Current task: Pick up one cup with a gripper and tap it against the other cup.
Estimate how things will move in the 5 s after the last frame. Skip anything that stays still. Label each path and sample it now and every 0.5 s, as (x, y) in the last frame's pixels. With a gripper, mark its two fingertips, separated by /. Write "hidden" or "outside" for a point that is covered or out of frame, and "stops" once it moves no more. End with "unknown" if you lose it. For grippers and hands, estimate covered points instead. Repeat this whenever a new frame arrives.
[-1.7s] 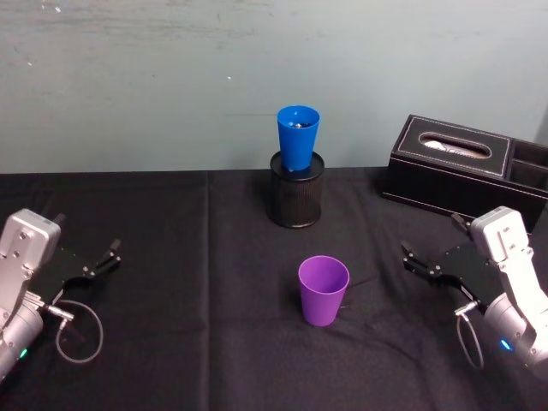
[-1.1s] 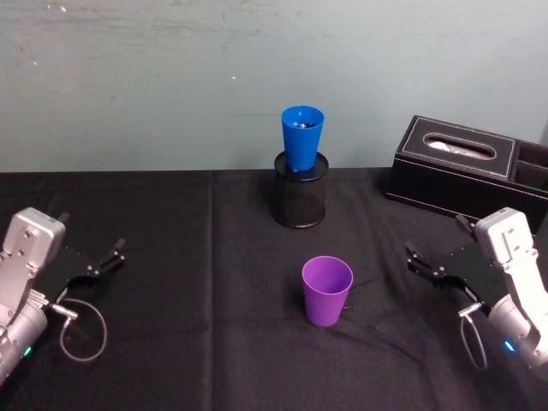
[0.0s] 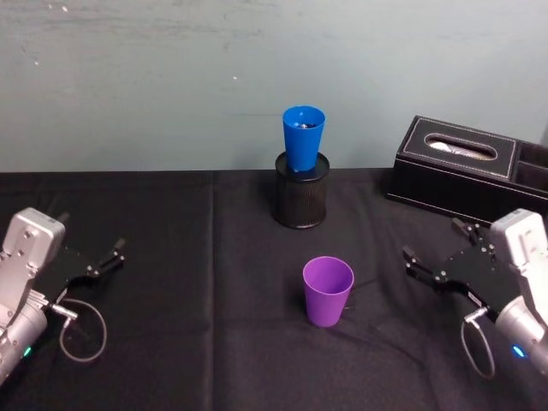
robot's right gripper: (406, 247)/(452, 220) (398, 300)/(435, 267) (367, 340)/(395, 299) (338, 330)/(366, 288) (323, 315)/(352, 274) (315, 307)/(345, 268) (312, 298)/(343, 261) (303, 293)/(334, 256) stops

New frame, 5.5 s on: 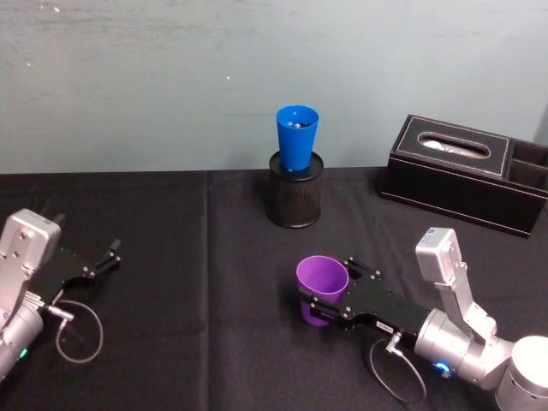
purple cup: (322, 289) (321, 289) (324, 281) (331, 250) (330, 220) (328, 212) (328, 212) (328, 212) (328, 212) (325, 212) (323, 212)
robot's right gripper: (304, 288)/(329, 259) (305, 286)/(328, 260) (304, 285)/(326, 258) (312, 247)/(335, 217) (307, 212)/(329, 182) stops

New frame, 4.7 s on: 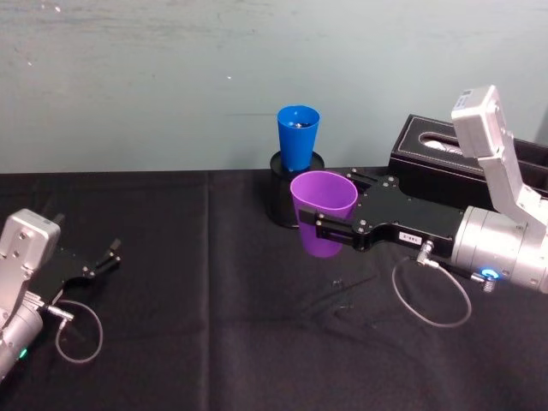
purple cup: (323, 212) (323, 212) (310, 211) (307, 198) (308, 182) (314, 164) (314, 146) (316, 138) (319, 134) (321, 129) (321, 127)
robot's right gripper: (305, 209)/(328, 178) (305, 209)/(328, 178) (293, 207)/(314, 177) (288, 190)/(311, 165) (292, 172)/(317, 152) (299, 153)/(325, 135) (298, 133)/(325, 117) (298, 127)/(325, 112) (301, 122)/(329, 108) (301, 117)/(329, 104) (300, 113)/(328, 100)

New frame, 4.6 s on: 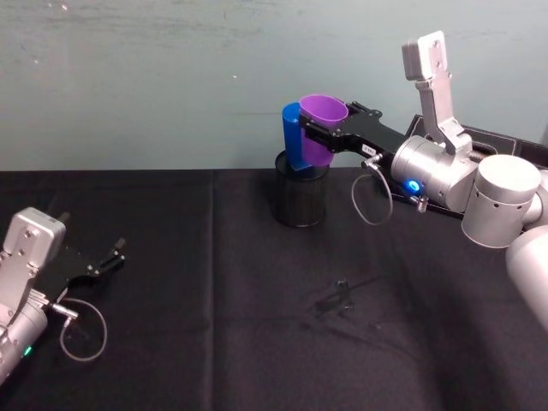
purple cup: (322, 128) (321, 127) (319, 126) (319, 126) (318, 126) (317, 126) (315, 126) (315, 126) (316, 128) (318, 139) (322, 162)
robot's right gripper: (301, 116)/(329, 102) (299, 113)/(327, 100) (299, 114)/(327, 100) (299, 114)/(327, 101) (299, 114)/(327, 101) (299, 114)/(327, 101) (299, 114)/(327, 101) (299, 114)/(327, 101) (299, 114)/(327, 101) (301, 125)/(329, 111) (305, 153)/(331, 135)

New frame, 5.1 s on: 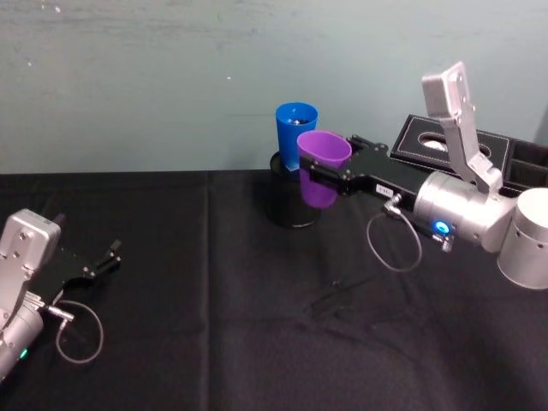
purple cup: (323, 167) (325, 193) (326, 219) (328, 245) (325, 260) (323, 272) (319, 280) (317, 286) stops
robot's right gripper: (306, 158)/(332, 140) (313, 192)/(337, 169) (311, 226)/(333, 200) (308, 243)/(329, 216) (305, 261)/(326, 232) (304, 270)/(324, 242) (301, 279)/(321, 250) (300, 284)/(319, 255) (299, 287)/(318, 259) (297, 292)/(322, 256) (302, 269)/(331, 230)

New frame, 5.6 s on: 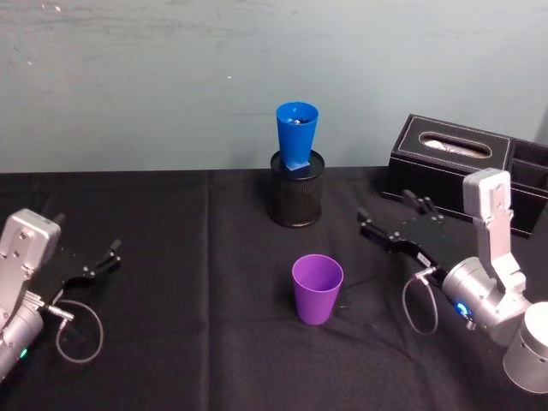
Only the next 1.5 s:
robot's right gripper: (365, 211)/(409, 194) (375, 212)/(419, 199) stops

